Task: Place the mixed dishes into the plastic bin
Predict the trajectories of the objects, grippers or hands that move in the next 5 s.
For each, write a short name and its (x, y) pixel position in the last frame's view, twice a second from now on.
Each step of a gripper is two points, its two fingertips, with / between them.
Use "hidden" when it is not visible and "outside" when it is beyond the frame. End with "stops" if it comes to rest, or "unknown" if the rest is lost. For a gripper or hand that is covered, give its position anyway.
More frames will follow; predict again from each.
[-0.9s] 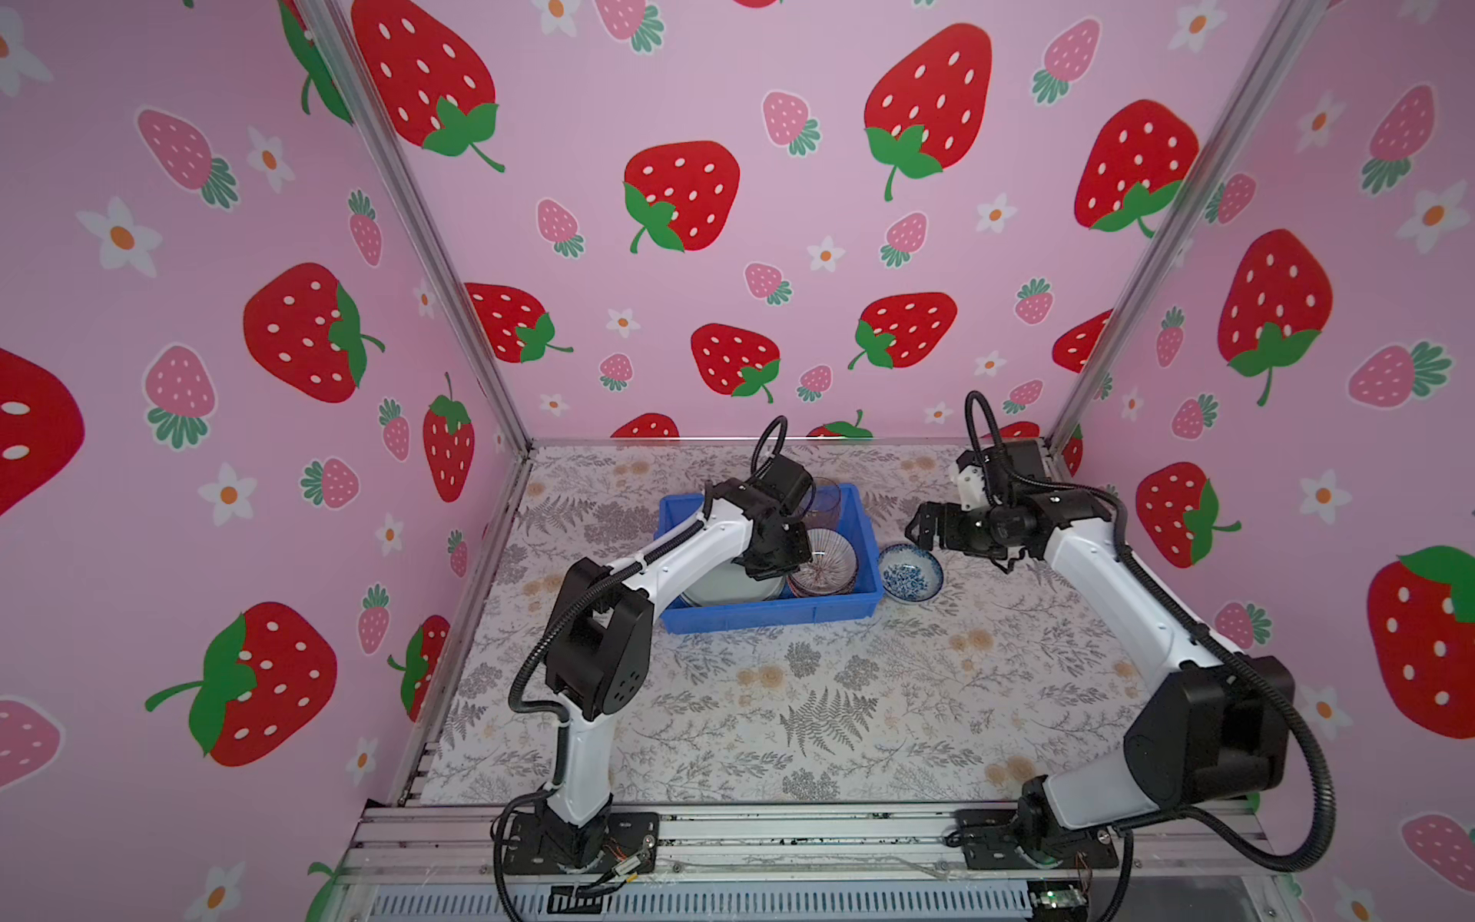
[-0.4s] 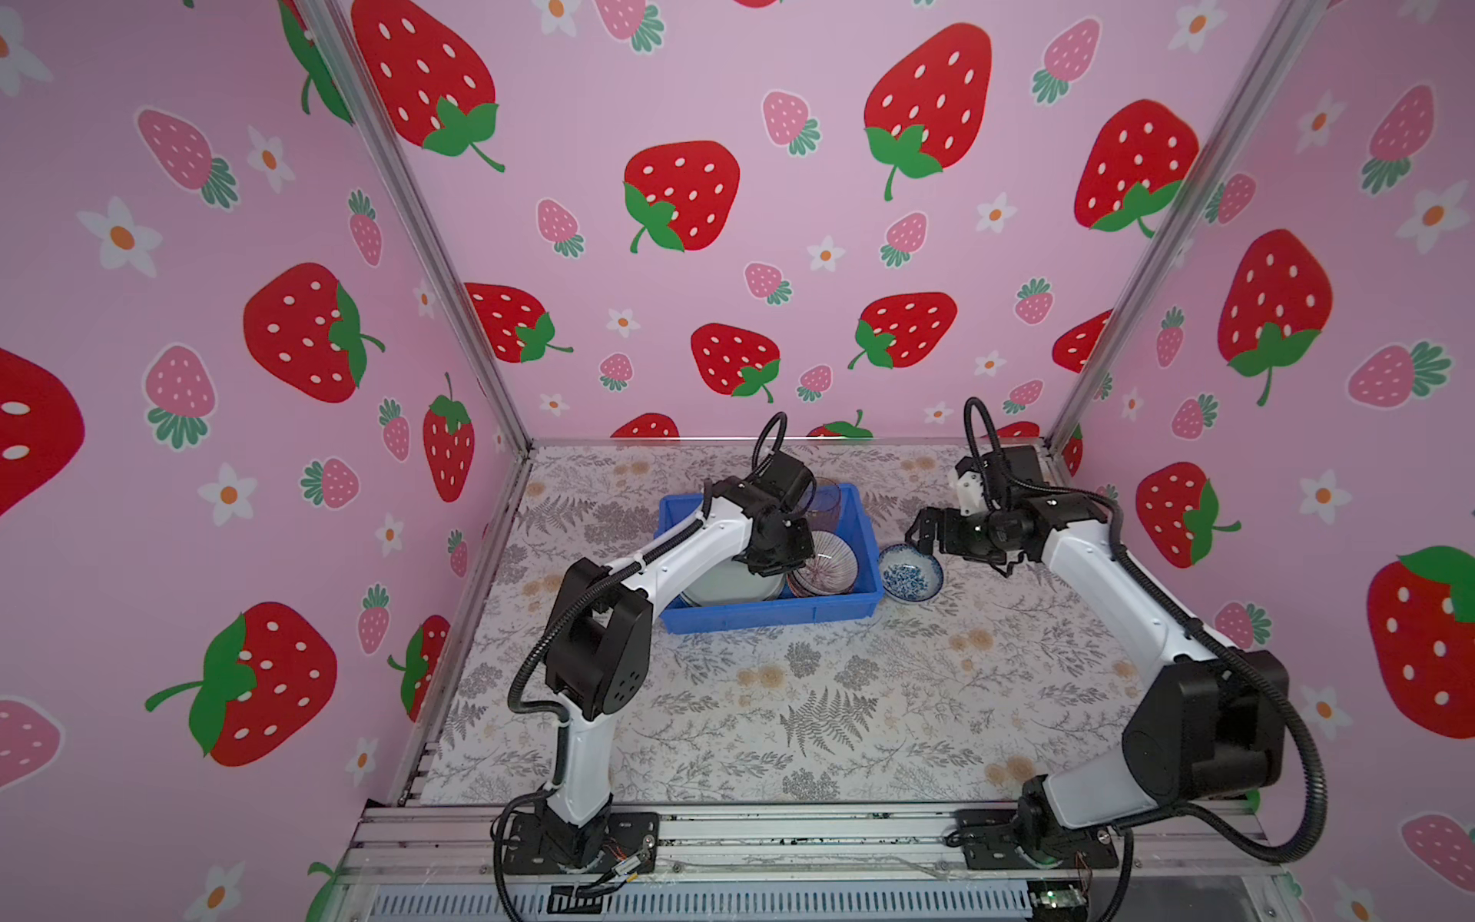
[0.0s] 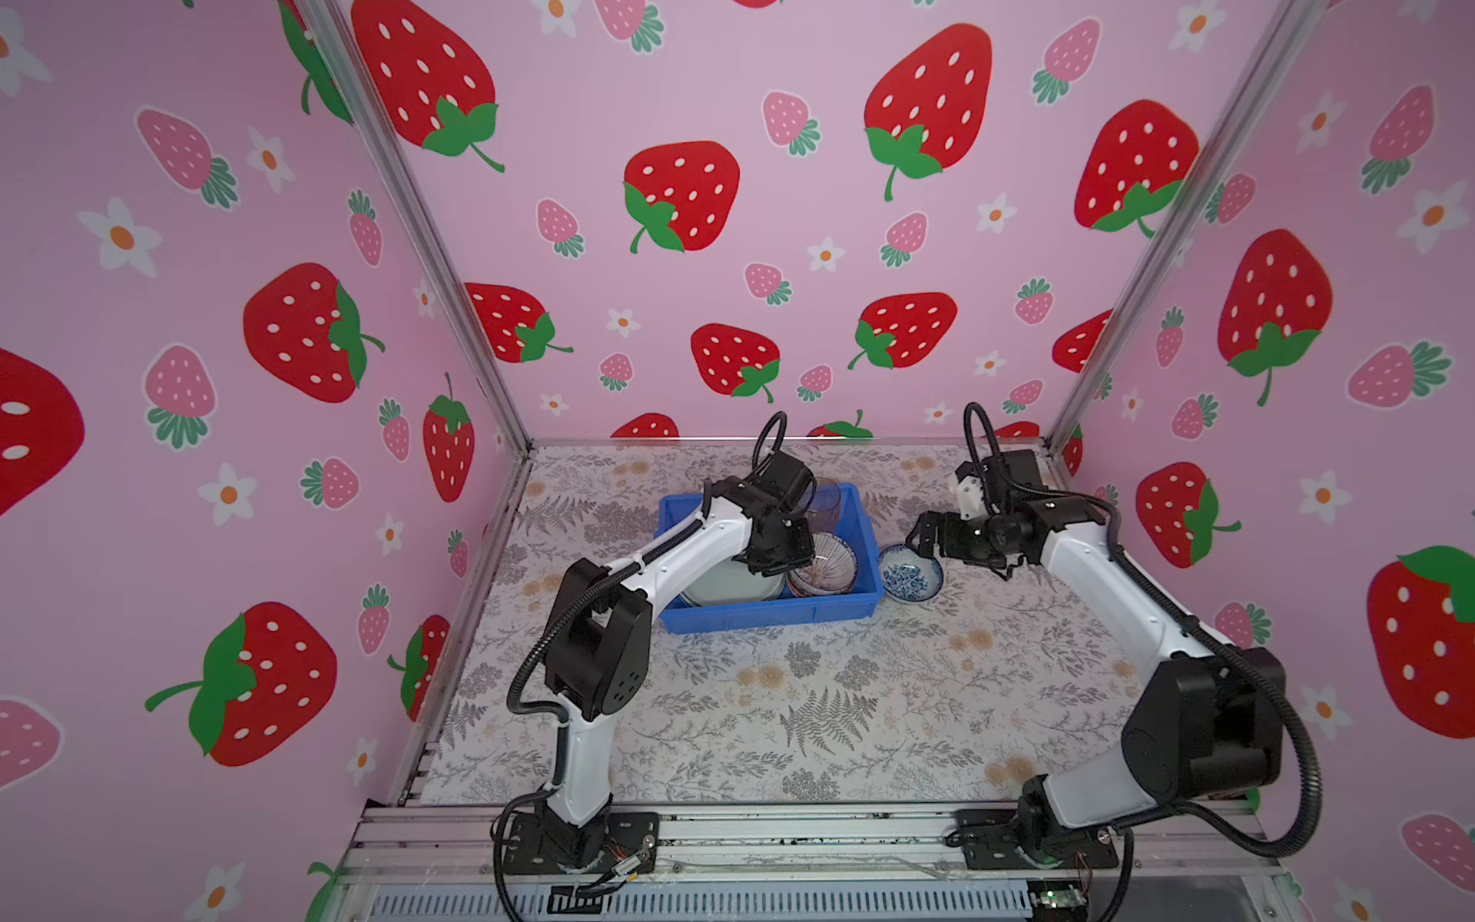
blue and white patterned bowl: (910, 574) (910, 574) (910, 574) (910, 575) (909, 578) (921, 567) (915, 547) (870, 542) (838, 550) (828, 558) (825, 560)
robot's left gripper: (789, 568)/(809, 563) (783, 552)/(813, 543) (765, 548)/(809, 536) (751, 557)/(794, 545) (748, 557)/(792, 545) (744, 563)/(788, 550) (736, 561)/(778, 547) (725, 562)/(767, 547) stops
robot's right gripper: (909, 538)/(957, 548) (917, 549)/(965, 561) (924, 573)/(953, 580) (930, 575)/(941, 578) (933, 577)/(936, 577) (950, 566)/(953, 567) (960, 537)/(963, 537) (894, 536)/(897, 536) (860, 544)/(863, 544) (851, 550)/(854, 550) (845, 547)/(855, 546)

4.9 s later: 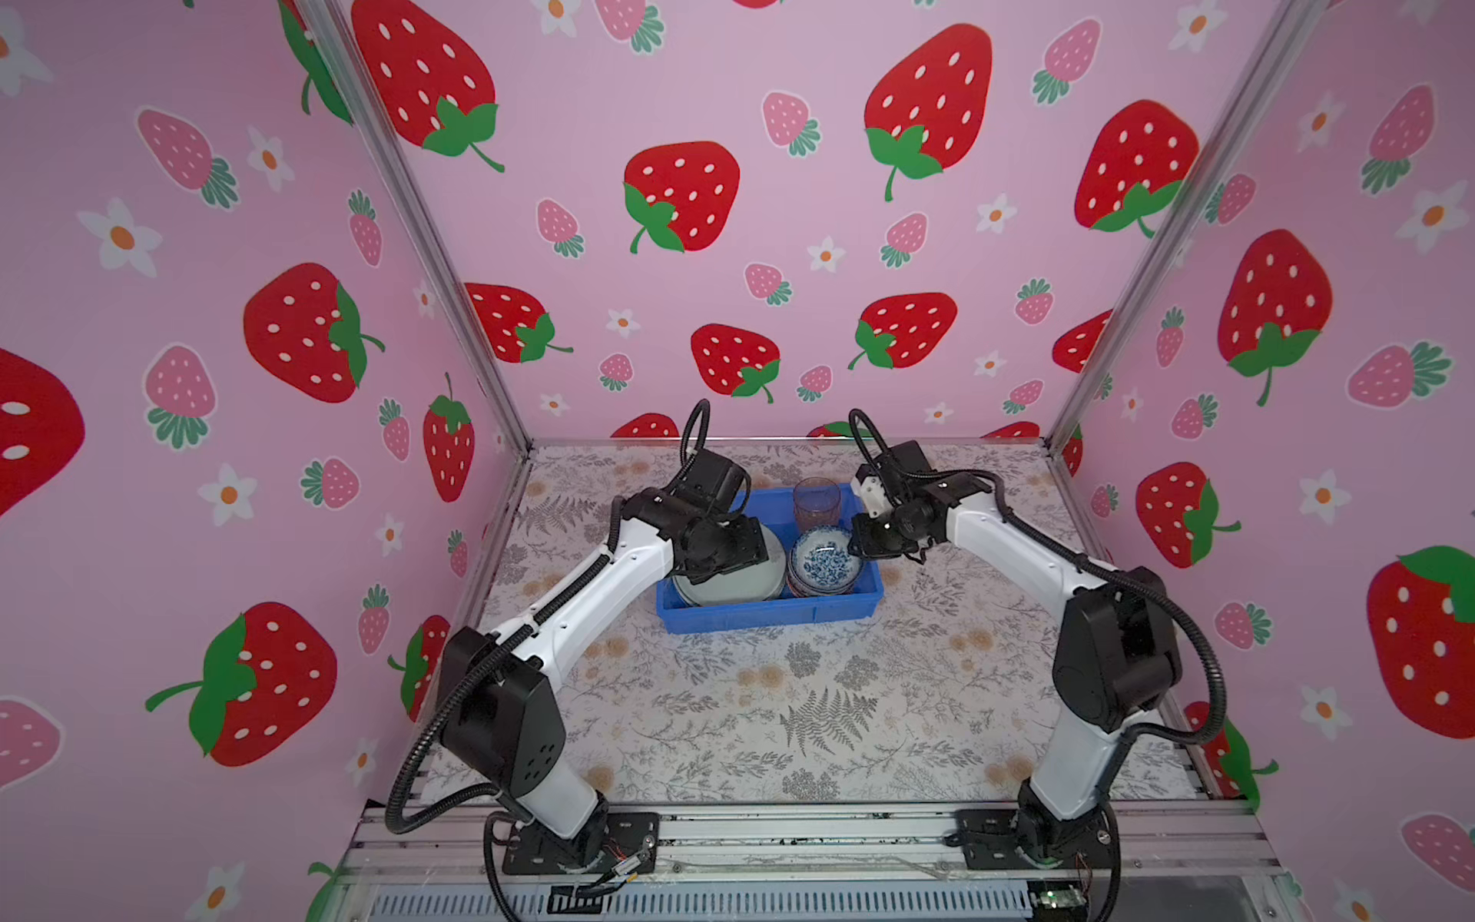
robot's left gripper: (721, 567)/(763, 552) (716, 566)/(759, 550) (670, 554)/(722, 534) (605, 547)/(666, 531) (581, 552)/(642, 542) (590, 555)/(648, 553) (578, 562)/(633, 557) (585, 567)/(638, 562) stops
robot's right gripper: (847, 547)/(854, 547) (840, 546)/(865, 546) (858, 521)/(899, 521) (916, 505)/(970, 514) (948, 508)/(1002, 521) (952, 515)/(1006, 524) (967, 542)/(1024, 548) stops

